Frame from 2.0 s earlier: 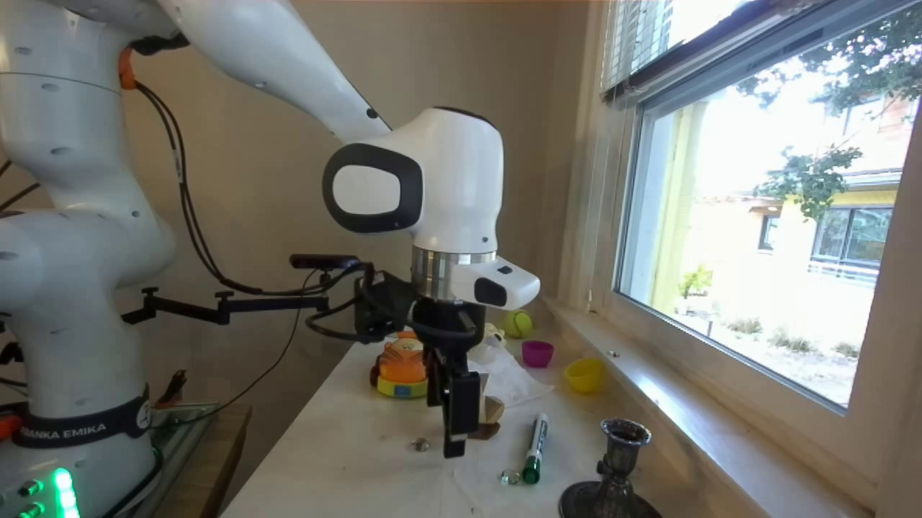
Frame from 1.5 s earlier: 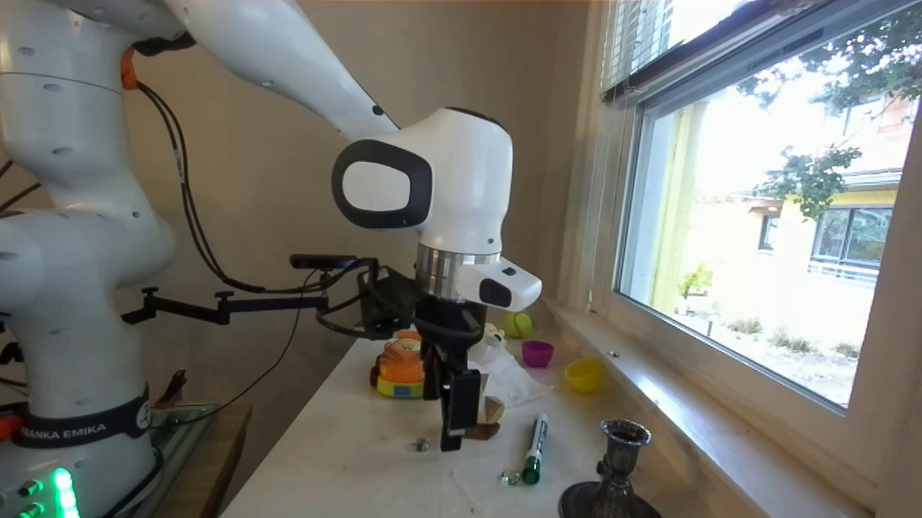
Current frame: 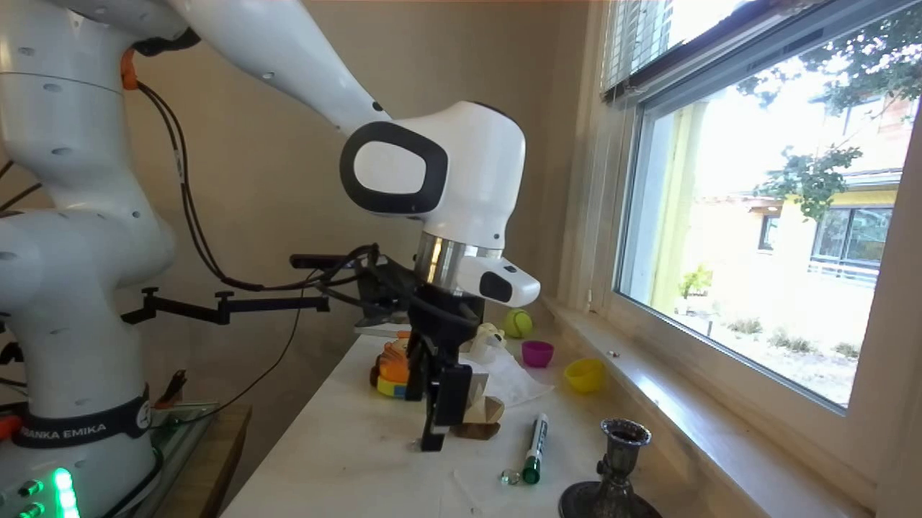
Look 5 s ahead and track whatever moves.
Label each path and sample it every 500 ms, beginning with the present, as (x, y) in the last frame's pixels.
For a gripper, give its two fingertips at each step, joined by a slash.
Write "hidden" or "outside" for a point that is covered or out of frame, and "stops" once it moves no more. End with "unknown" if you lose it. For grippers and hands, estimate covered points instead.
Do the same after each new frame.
gripper: (428, 448)/(412, 403) (422, 452)/(405, 407) (415, 455)/(402, 417) (407, 451)/(403, 437) (407, 451)/(402, 438) (415, 460)/(402, 423) (428, 460)/(408, 416) (435, 460)/(414, 416) (430, 462)/(419, 438) (441, 468)/(422, 430) (449, 467)/(425, 424)

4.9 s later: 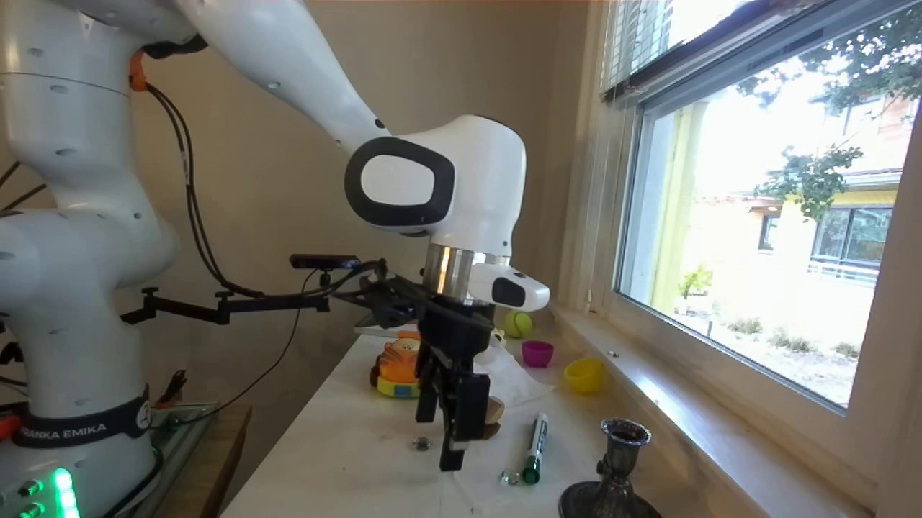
glass marble: (421, 445) (421, 445) (421, 445) (421, 445) (421, 445) (421, 445) (420, 444) (420, 442) (427, 425) (434, 407) (452, 388)
gripper: (448, 467)/(424, 424) (450, 463)/(427, 422) (443, 458)/(432, 437) (441, 452)/(435, 440) (448, 459)/(430, 424) (441, 459)/(420, 416) (429, 459)/(414, 424) (427, 452)/(422, 439) (427, 451)/(422, 439) (431, 422)/(426, 412) (462, 395)/(454, 387)

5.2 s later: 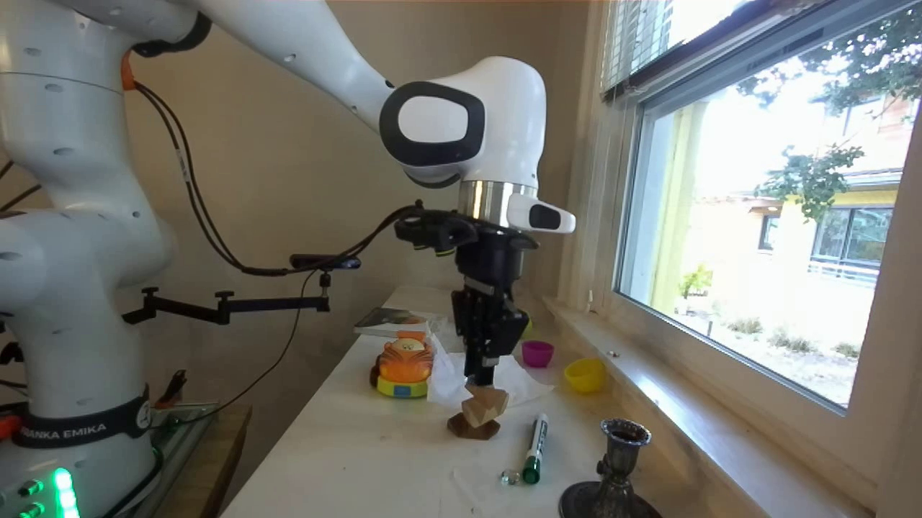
glass marble: (471, 380) (505, 368) (533, 361) (556, 363) (566, 364) (573, 364) (578, 365) (581, 366) hidden hidden hidden
gripper: (483, 384)/(474, 378) (517, 372)/(506, 366) (545, 365)/(533, 360) (566, 365)/(553, 361) (577, 368)/(564, 364) (581, 368)/(568, 365) (587, 367)/(574, 363) (590, 369)/(576, 365) (591, 369)/(554, 358) (586, 344)/(540, 330) (538, 304)/(505, 295)

